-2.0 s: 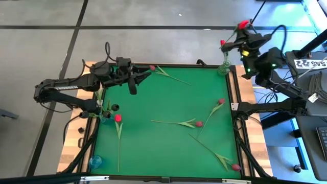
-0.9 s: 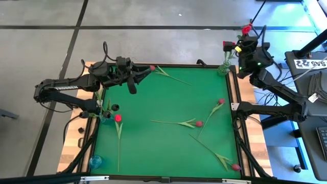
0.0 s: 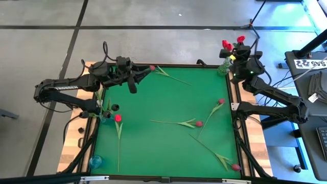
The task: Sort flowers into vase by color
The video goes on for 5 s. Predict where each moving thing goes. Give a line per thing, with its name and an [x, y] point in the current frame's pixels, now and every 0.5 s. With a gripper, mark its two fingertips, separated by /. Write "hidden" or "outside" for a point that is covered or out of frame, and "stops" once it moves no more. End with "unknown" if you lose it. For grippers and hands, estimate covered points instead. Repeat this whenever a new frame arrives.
red tulip: [234, 50] [234, 52] [232, 56] [230, 60] [229, 62] stops
robot's left gripper: [149, 66]/[150, 70] [149, 66]/[150, 70] [149, 65]/[150, 69] [149, 66]/[150, 70] [149, 65]/[150, 70] [150, 68]/[151, 72] [149, 74]/[149, 79] [127, 103]/[120, 110] [117, 150]/[109, 156] [122, 162]/[120, 166] [105, 171]/[107, 173]
robot's right gripper: [240, 39]/[240, 39] [240, 41]/[240, 41] [237, 48]/[238, 48] [233, 48]/[238, 48] [232, 42]/[242, 43] [219, 45]/[225, 42] [215, 47]/[221, 42] [212, 50]/[216, 46] [211, 52]/[216, 47] [210, 65]/[212, 60] [212, 69]/[214, 65]

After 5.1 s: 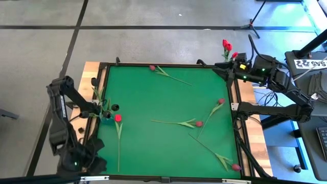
red tulip: [119, 138] [119, 138] [119, 138] [119, 138] [119, 138] [118, 139] [117, 144] [122, 151] [138, 147] [156, 115] [166, 80]
robot's left gripper: [102, 167]/[105, 169] [102, 146]/[107, 148] [113, 142]/[117, 143] [117, 136]/[122, 137] [117, 133]/[122, 134] [118, 131]/[122, 132] [120, 138]/[120, 138] [126, 145]/[126, 145] [139, 150]/[139, 150] [157, 123]/[156, 124] [167, 79]/[168, 80]
robot's right gripper: [212, 69]/[214, 64] [212, 68]/[214, 64] [212, 68]/[214, 64] [212, 68]/[215, 64] [212, 68]/[215, 64] [212, 68]/[214, 64] [212, 68]/[214, 64] [211, 70]/[214, 66] [211, 71]/[214, 67] [211, 73]/[211, 67] [203, 75]/[202, 67]

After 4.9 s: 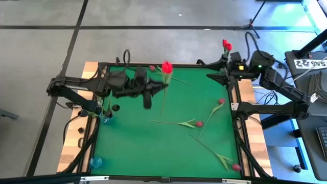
red tulip: [166, 83] [168, 67] [171, 62] [173, 64] [185, 53] [217, 38] [235, 40] [244, 33] [250, 27] [249, 32] [247, 36]
robot's left gripper: [167, 84]/[167, 85] [167, 63]/[167, 63] [174, 66]/[174, 67] [174, 67]/[174, 68] [167, 66]/[167, 70] [151, 61]/[151, 67] [151, 61]/[151, 67] [151, 60]/[151, 66] [151, 59]/[151, 64] [152, 64]/[152, 69] [152, 64]/[152, 70]
robot's right gripper: [206, 74]/[205, 66] [189, 77]/[187, 68] [169, 77]/[170, 68] [169, 73]/[170, 70] [176, 63]/[176, 63] [213, 44]/[213, 43] [229, 46]/[229, 46] [251, 28]/[251, 28] [247, 29]/[247, 30] [248, 33]/[249, 33] [246, 37]/[246, 38]

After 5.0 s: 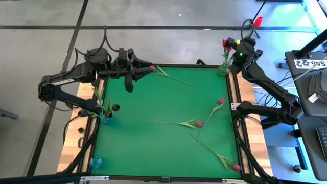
red tulip: [247, 36] [245, 35] [242, 40] [240, 45] [238, 48] [236, 51] [235, 53] [233, 55] stops
red tulip: [225, 54] [225, 54] [225, 54] [229, 50] [230, 48] [229, 48] [229, 49] stops
red tulip: [227, 57] [227, 57] [227, 56] [230, 52] [232, 49] [232, 49] [232, 49] [231, 49] [229, 49] [225, 52] [226, 53]
robot's left gripper: [152, 64]/[152, 70] [148, 60]/[149, 65] [147, 58]/[148, 63] [147, 60]/[148, 65] [147, 62]/[148, 67] [148, 64]/[148, 69] [148, 66]/[149, 72] stops
robot's right gripper: [246, 37]/[246, 38] [245, 34]/[245, 34] [242, 39]/[242, 39] [239, 43]/[240, 43] [238, 45]/[239, 46] [231, 49]/[231, 50] [233, 53]/[233, 53] [231, 55]/[232, 56] [228, 56]/[228, 56] [231, 56]/[232, 57] [234, 57]/[234, 57]

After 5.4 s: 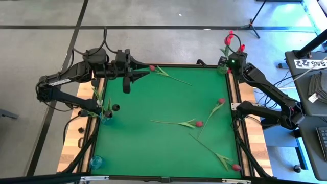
red tulip: [234, 58] [235, 59] [240, 61] [237, 66] [234, 79] [230, 90] stops
red tulip: [226, 70] [226, 70] [225, 71] [226, 72] [226, 82] [226, 91] stops
red tulip: [227, 50] [227, 49] [227, 50] [223, 56] [222, 73] [227, 90] stops
red tulip: [226, 53] [226, 52] [226, 54] [223, 60] [222, 76] [226, 91] [224, 91] stops
green glass vase: [223, 68] [223, 68] [223, 69] [223, 69] [220, 71] [216, 73] stops
robot's right gripper: [231, 59]/[231, 59] [227, 59]/[230, 61] [224, 62]/[228, 64] [225, 63]/[227, 66] [228, 60]/[229, 63] [221, 62]/[223, 65] [222, 77]/[225, 79] [222, 86]/[227, 89] [219, 99]/[226, 102] [220, 106]/[220, 107] [209, 85]/[212, 85]

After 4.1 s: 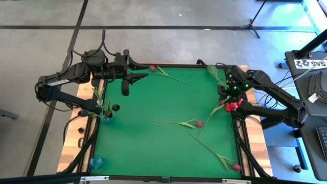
red tulip: [229, 89] [229, 89] [229, 89] [229, 89] [229, 89] [229, 91] [227, 92] [226, 96] [224, 99] [223, 102] [224, 102]
red tulip: [224, 92] [224, 92] [224, 92] [224, 92] [224, 92] [224, 96] [222, 97] [222, 102] [222, 107] [221, 111] [221, 110]
red tulip: [226, 90] [226, 90] [226, 90] [226, 90] [226, 90] [226, 93] [224, 94] [223, 98] [222, 102] [221, 106] [221, 105]
red tulip: [224, 92] [224, 93] [224, 94] [224, 94] [224, 94] [224, 97] [223, 98] [223, 103] [222, 108] [222, 112] [222, 112]
green glass vase: [214, 72] [214, 72] [214, 72] [216, 73] [216, 73] [216, 76] [213, 78] [209, 84] [205, 91] [202, 95] [203, 94]
pink tulip: [211, 116] [211, 116] [211, 116] [211, 116] [211, 116] [211, 118] [210, 118] [208, 120] [207, 122] stops
robot's left gripper: [148, 68]/[148, 74] [148, 71]/[148, 77] [148, 71]/[148, 78] [148, 71]/[148, 77] [147, 69]/[148, 75] [148, 69]/[148, 75] [147, 69]/[148, 75] [148, 71]/[148, 77] [152, 75]/[152, 81] [157, 79]/[158, 83] [162, 79]/[165, 85]
robot's right gripper: [219, 101]/[225, 103] [216, 101]/[217, 101] [210, 83]/[214, 83] [213, 81]/[224, 77] [214, 82]/[222, 79] [215, 84]/[219, 82] [214, 84]/[218, 81] [213, 93]/[216, 89] [209, 100]/[211, 94] [208, 103]/[211, 94] [208, 103]/[211, 94]

